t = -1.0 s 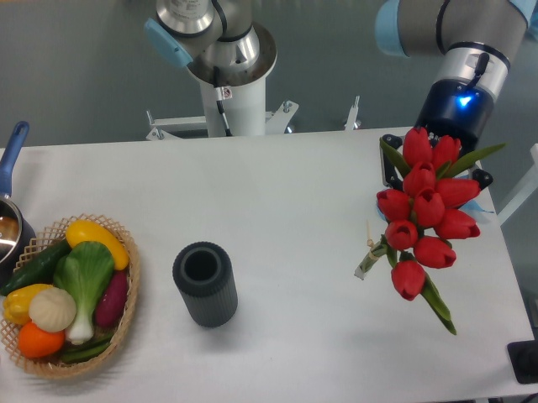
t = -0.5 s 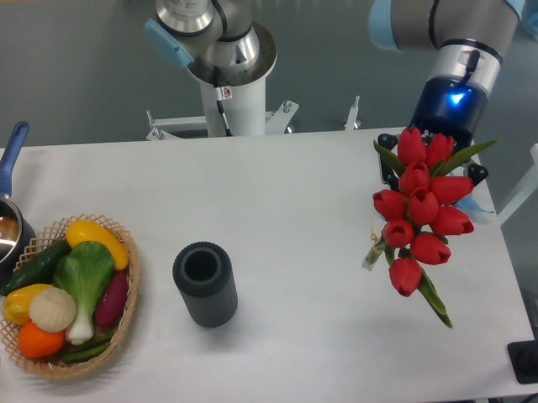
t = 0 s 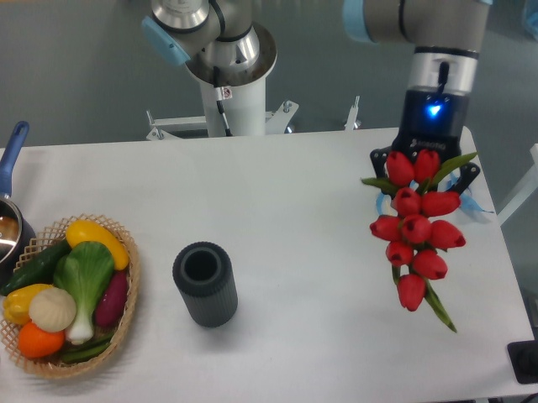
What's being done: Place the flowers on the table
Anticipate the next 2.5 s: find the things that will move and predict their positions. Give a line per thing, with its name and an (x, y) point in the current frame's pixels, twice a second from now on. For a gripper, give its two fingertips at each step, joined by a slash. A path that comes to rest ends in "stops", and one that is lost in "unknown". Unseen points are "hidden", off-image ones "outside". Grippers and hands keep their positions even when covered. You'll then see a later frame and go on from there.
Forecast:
red tulip bouquet: (416, 228) (361, 275) (360, 293) (352, 305) stops
gripper: (423, 230)/(398, 226) (379, 267)/(359, 261) (370, 294)/(356, 285) (377, 310)/(340, 286) (404, 287)/(362, 262) (439, 225)/(391, 196)

